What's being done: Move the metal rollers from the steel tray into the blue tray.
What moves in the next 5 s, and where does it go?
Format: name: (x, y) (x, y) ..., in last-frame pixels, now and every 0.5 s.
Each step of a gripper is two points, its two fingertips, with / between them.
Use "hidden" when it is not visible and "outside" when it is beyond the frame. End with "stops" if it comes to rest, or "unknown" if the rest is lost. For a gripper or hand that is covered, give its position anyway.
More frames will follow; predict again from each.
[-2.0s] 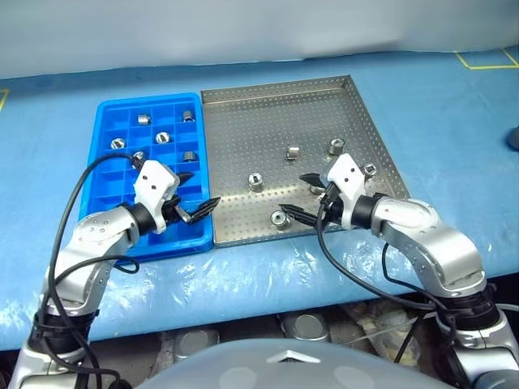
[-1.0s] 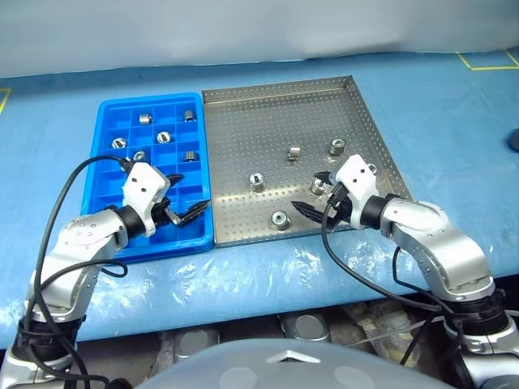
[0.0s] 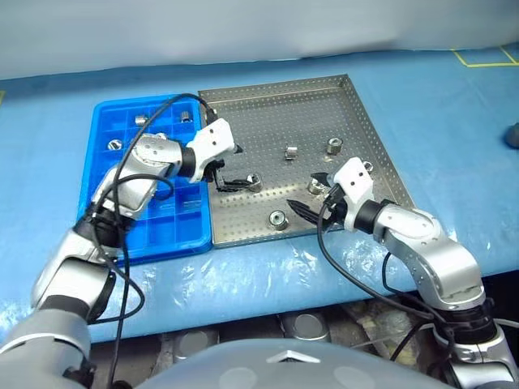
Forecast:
metal roller: (254, 182) (246, 182) (211, 167) (149, 148) (116, 167) hidden (98, 190) (88, 198) (81, 203) (78, 206) (85, 199)
metal roller: (278, 220) (272, 219) (271, 219) (276, 220) hidden (288, 221) (277, 219) (270, 218) (267, 217) (262, 204) (201, 152)
metal roller: (291, 152) (282, 151) (282, 151) (294, 152) (303, 153) (297, 153) (279, 150) (269, 149) (263, 150) (260, 149) (279, 151)
metal roller: (316, 186) (308, 182) (305, 181) hidden (327, 188) hidden (306, 181) (297, 179) (291, 178) (289, 177) (307, 182)
metal roller: (334, 146) (324, 143) (324, 143) (337, 147) (346, 150) (340, 148) (320, 142) (310, 140) (303, 139) (300, 138) (321, 143)
metal roller: (365, 169) (355, 166) (354, 166) (365, 171) (374, 176) (368, 172) (350, 164) (340, 160) (333, 158) (330, 157) (351, 165)
left gripper: (242, 151)/(252, 183) (251, 171)/(255, 201) (210, 160)/(220, 173) (142, 146)/(162, 148) (119, 155)/(143, 157) (172, 128)/(209, 142) (255, 179)/(260, 213) (267, 195)/(259, 231) (270, 205)/(262, 228) (267, 196)/(263, 215) (195, 145)/(214, 155)
right gripper: (286, 200)/(310, 175) (285, 201)/(311, 177) (273, 199)/(299, 174) (245, 203)/(268, 175) (230, 210)/(252, 178) (260, 202)/(286, 174) (297, 206)/(326, 183) (297, 201)/(329, 180) (298, 200)/(331, 181) (293, 195)/(327, 175) (257, 189)/(285, 162)

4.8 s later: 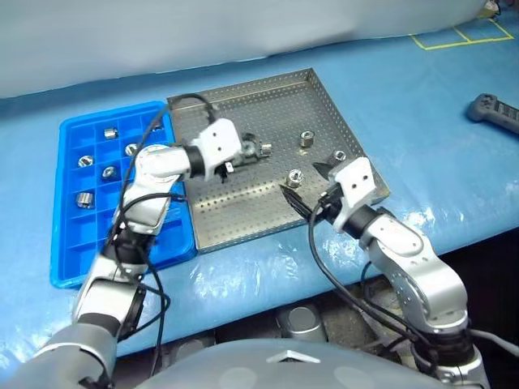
metal roller: (85, 199) hidden (127, 173) (118, 178) (98, 191) (69, 213) (65, 216) (74, 209) (93, 193) (122, 176) (139, 167)
metal roller: (248, 148) (131, 158) (149, 194) hidden hidden (103, 232) (100, 235) (107, 229) hidden hidden (162, 193)
metal roller: (265, 149) (301, 153) (306, 154) (297, 152) (292, 152) hidden (246, 150) (244, 152) (152, 126) (126, 185) (111, 220)
metal roller: (294, 178) (326, 186) (330, 189) hidden hidden (282, 177) (278, 176) (285, 177) hidden hidden (340, 192)
metal roller: (307, 139) (344, 149) (349, 151) (340, 148) (320, 143) (292, 137) (287, 136) (295, 137) (315, 141) (344, 151) (360, 156)
metal roller: (337, 159) (373, 174) (377, 177) (369, 173) (350, 165) (323, 155) (318, 153) (326, 156) (345, 162) (373, 176) (389, 183)
left gripper: (246, 139)/(258, 158) (118, 152)/(149, 152) (140, 191)/(161, 190) (189, 138)/(221, 147) (236, 115)/(270, 131) (256, 134)/(282, 149) (246, 143)/(263, 153) (239, 147)/(255, 156) (144, 124)/(168, 124) (118, 183)/(141, 182) (118, 200)/(151, 201)
right gripper: (280, 185)/(312, 164) (222, 196)/(244, 160) (214, 207)/(234, 170) (242, 198)/(268, 169) (270, 194)/(300, 171) (284, 193)/(319, 175) (283, 188)/(317, 169) (277, 187)/(311, 167) (244, 193)/(273, 164) (217, 207)/(238, 171) (217, 199)/(238, 165)

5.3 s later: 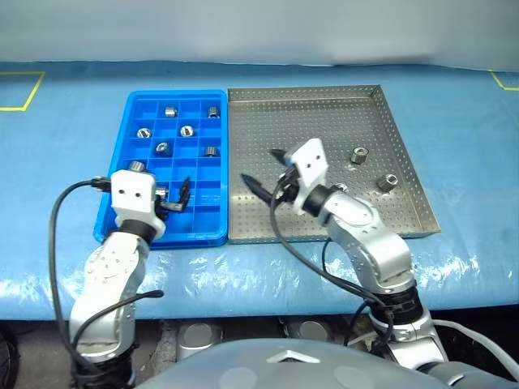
metal roller: (137, 168) (112, 181) (105, 186) (118, 179) (132, 171) (146, 164) (156, 160) (140, 166) (127, 172) stops
metal roller: (161, 194) (140, 205) (135, 210) (145, 204) (157, 197) (168, 191) (177, 187) (164, 193) (153, 198) hidden hidden
metal roller: hidden (108, 242) (102, 248) (112, 240) (123, 231) (134, 222) (142, 216) (129, 225) (119, 233) stops
metal roller: (339, 191) (316, 186) (315, 182) (281, 168) (236, 152) (199, 142) (200, 157) (188, 166) (178, 173) stops
metal roller: (359, 156) (335, 147) (328, 144) (342, 149) (357, 155) (372, 161) (382, 166) hidden hidden hidden hidden
metal roller: (388, 182) hidden hidden hidden hidden (400, 191) (409, 197) (393, 187) (381, 180) stops
left gripper: (140, 173)/(189, 177) (208, 159)/(244, 178) (240, 189)/(266, 219) (203, 188)/(236, 210) (158, 185)/(199, 198) (121, 185)/(169, 190) (124, 185)/(173, 190) (148, 174)/(193, 184) (169, 166)/(210, 179) (175, 167)/(215, 181) (181, 168)/(220, 183)
right gripper: (241, 174)/(270, 151) (312, 169)/(345, 162) (302, 175)/(328, 173) (266, 169)/(290, 161) (225, 156)/(243, 145) (192, 150)/(205, 136) (193, 166)/(207, 151) (260, 142)/(293, 140) (315, 125)/(362, 133) (321, 134)/(361, 144) (327, 142)/(360, 154)

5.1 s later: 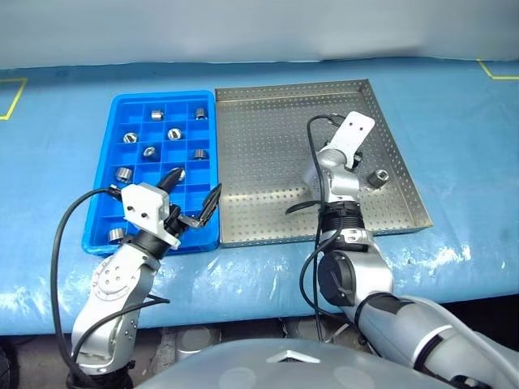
metal roller: (124, 174) (127, 173) (137, 169) (144, 165) (136, 169) (126, 173) (122, 175) stops
metal roller: hidden (153, 199) (160, 195) (166, 191) (159, 194) (151, 198) stops
metal roller: (117, 235) (119, 234) (126, 228) hidden hidden (117, 234) stops
metal roller: (178, 174) (180, 173) (188, 170) (194, 169) (187, 170) (179, 173) (176, 174) stops
metal roller: hidden (289, 123) (244, 153) (208, 183) (206, 189) (202, 194) stops
metal roller: (378, 178) (381, 180) (390, 186) (397, 190) (390, 185) (381, 180) stops
left gripper: (182, 168)/(221, 183) (164, 172)/(205, 184) (152, 187)/(194, 197) (149, 194)/(192, 204) (164, 187)/(205, 199) (181, 180)/(219, 194) (187, 179)/(225, 194) (189, 181)/(225, 195) (189, 182)/(225, 197) stops
right gripper: (328, 144)/(359, 156) (289, 130)/(312, 129) (237, 160)/(254, 149) (203, 191)/(216, 175) (249, 169)/(279, 163) (306, 138)/(357, 144) (339, 154)/(391, 171) (351, 158)/(393, 185) (352, 155)/(385, 185) (356, 159)/(384, 187) (362, 165)/(386, 190)

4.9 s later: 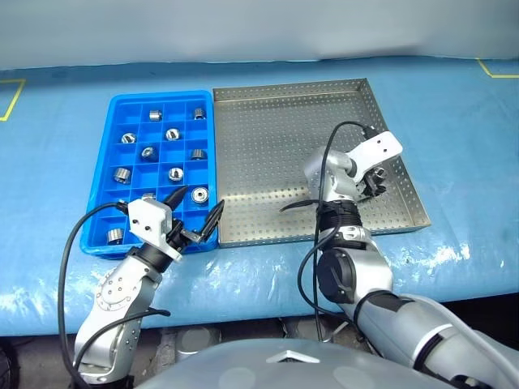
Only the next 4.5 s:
metal roller: (122, 175) (121, 175) (121, 176) (123, 175) (134, 169) (137, 167) (137, 167) (137, 167) (129, 171) (122, 175)
metal roller: (148, 199) (148, 200) (148, 200) (149, 199) (158, 194) (161, 193) (161, 193) (161, 193) hidden hidden
metal roller: (114, 236) (114, 236) (114, 236) (113, 237) hidden (126, 226) (126, 226) (126, 226) hidden hidden
metal roller: (175, 174) (175, 175) (175, 175) (176, 174) (186, 171) (188, 169) (188, 169) (188, 169) (182, 172) (175, 174)
metal roller: (200, 195) (199, 195) (199, 195) (200, 195) (208, 193) hidden hidden (211, 192) (205, 194) (200, 195)
metal roller: (377, 175) (378, 173) (376, 169) hidden (204, 143) (175, 196) (178, 206) (178, 220) (176, 221) (171, 224)
left gripper: (187, 186)/(224, 199) (187, 186)/(224, 200) (187, 186)/(224, 200) (183, 189)/(219, 201) (162, 202)/(200, 212) (144, 219)/(185, 229) (148, 214)/(189, 226) (159, 209)/(197, 226) (167, 171)/(204, 188) (168, 148)/(206, 161)
right gripper: (362, 164)/(385, 189) (363, 162)/(384, 184) (364, 160)/(382, 177) (313, 126)/(331, 134) (196, 152)/(214, 135) (169, 205)/(183, 189) (172, 216)/(187, 198) (174, 203)/(197, 179) (225, 177)/(251, 156) (271, 185)/(299, 164)

